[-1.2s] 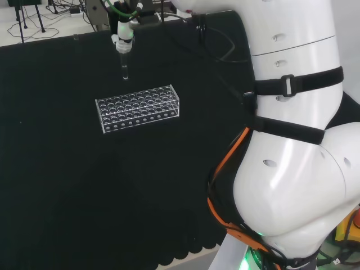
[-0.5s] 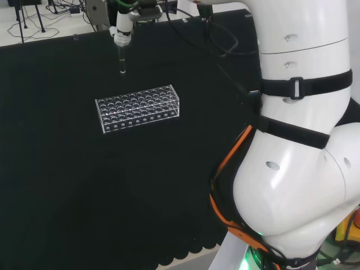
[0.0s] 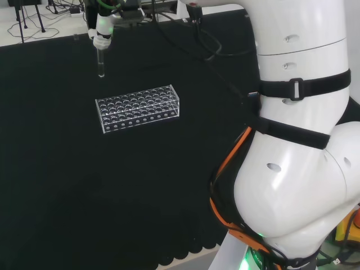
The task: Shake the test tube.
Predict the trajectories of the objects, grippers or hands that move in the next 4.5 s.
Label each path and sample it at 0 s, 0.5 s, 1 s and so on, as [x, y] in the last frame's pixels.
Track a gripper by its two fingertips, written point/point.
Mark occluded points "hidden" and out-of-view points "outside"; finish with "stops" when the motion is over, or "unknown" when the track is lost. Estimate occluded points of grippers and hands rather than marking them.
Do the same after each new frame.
clear glass test tube: [101, 58] [123, 54] [146, 49] [151, 48] [130, 51] [108, 54] [117, 55] [141, 53] [146, 52] [140, 55]
robot gripper: [102, 46]/[95, 38] [124, 42]/[118, 35] [146, 39]/[140, 31] [151, 38]/[145, 30] [129, 40]/[124, 33] [108, 43]/[102, 35] [116, 44]/[110, 36] [140, 42]/[134, 34] [145, 42]/[140, 34] [139, 44]/[133, 37]

